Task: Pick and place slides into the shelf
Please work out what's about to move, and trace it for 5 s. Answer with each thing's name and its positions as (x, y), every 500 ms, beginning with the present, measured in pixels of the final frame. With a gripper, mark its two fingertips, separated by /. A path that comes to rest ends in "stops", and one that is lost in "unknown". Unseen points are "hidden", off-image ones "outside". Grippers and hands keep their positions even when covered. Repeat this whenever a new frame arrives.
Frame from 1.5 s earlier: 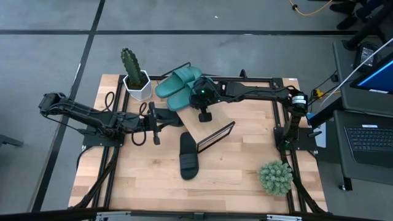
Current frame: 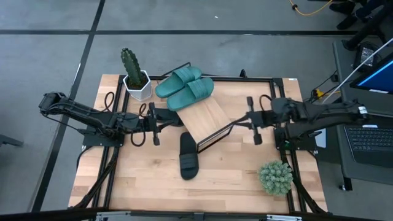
robot's left gripper: (174, 120)/(174, 122) (174, 120)/(174, 122) (174, 120)/(174, 122) (174, 120)/(174, 122) (174, 135)/(174, 137) (173, 144)/(173, 146) (176, 155)/(176, 157) (181, 157)/(181, 159) (185, 154)/(186, 156) (186, 153)/(186, 155) (187, 151)/(187, 153)
robot's right gripper: (232, 124)/(232, 124) (234, 140)/(233, 140) (233, 153)/(233, 153) (231, 153)/(231, 153) (231, 153)/(231, 153) (231, 154)/(231, 153) (231, 154)/(231, 153) (233, 157)/(233, 157) (234, 161)/(234, 161) stops

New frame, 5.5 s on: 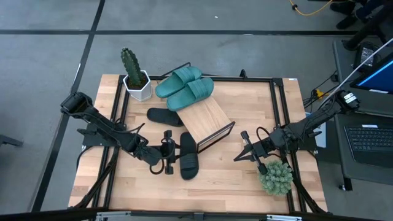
black slide sandal: (189, 156) (189, 156) (188, 156) (188, 157) (188, 158) (188, 159) (188, 159) (188, 161) (188, 165) (189, 150) (190, 134)
robot's left gripper: (187, 149)/(187, 154) (187, 148)/(187, 155) (184, 153)/(184, 160) (185, 154)/(184, 161) (186, 155)/(186, 162) (184, 160)/(184, 166) (185, 159)/(185, 164) (186, 165)/(186, 166) (188, 171)/(188, 171) (186, 174)/(186, 174) (192, 143)/(192, 143)

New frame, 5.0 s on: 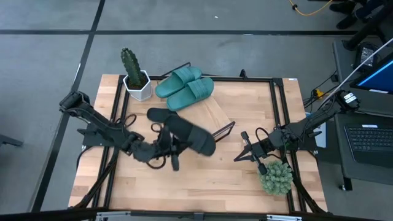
black slide sandal: (190, 134) (196, 118) (199, 115) (199, 114) (200, 115) (200, 116) (203, 118) (202, 119) (201, 119) stops
robot's left gripper: (192, 143)/(192, 143) (199, 119)/(199, 119) (203, 117)/(203, 117) (203, 117)/(203, 117) (202, 116)/(202, 116) (202, 117)/(202, 117) (205, 118)/(206, 118) (204, 117)/(207, 119) (203, 115)/(206, 117) (200, 116)/(204, 118) (199, 116)/(202, 118)

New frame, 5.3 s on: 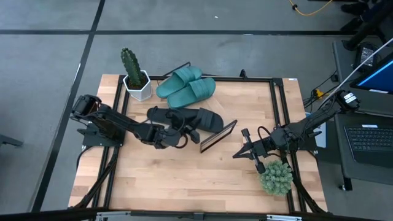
black slide sandal: (199, 120) (199, 120) (199, 120) (199, 119) (199, 118) (199, 119) (199, 119) (199, 119) (198, 117) (200, 113) (201, 110)
robot's left gripper: (197, 116)/(201, 119) (194, 115)/(198, 119) (194, 117)/(196, 122) (194, 122)/(195, 126) (194, 114)/(194, 117) (198, 110)/(197, 114) (201, 114)/(200, 118) (202, 118)/(202, 120) (200, 112)/(200, 112) (199, 108)/(199, 109) (207, 107)/(207, 107)

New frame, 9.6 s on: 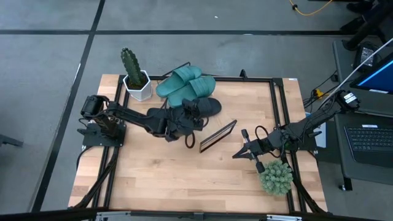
robot's left gripper: (199, 100)/(199, 105) (199, 101)/(199, 105) (199, 103)/(199, 107) (195, 107)/(195, 111) (191, 112)/(191, 116) (186, 120)/(188, 125) (183, 129)/(186, 136) (172, 126)/(176, 132) stops
robot's right gripper: (233, 158)/(233, 158) (233, 158)/(233, 158) (233, 158)/(233, 158) (233, 158)/(233, 158) (233, 158)/(233, 158) (233, 158)/(233, 157) (229, 150)/(229, 150) (221, 127)/(221, 127) (217, 121)/(217, 121) (215, 122)/(215, 122) (216, 113)/(216, 113)

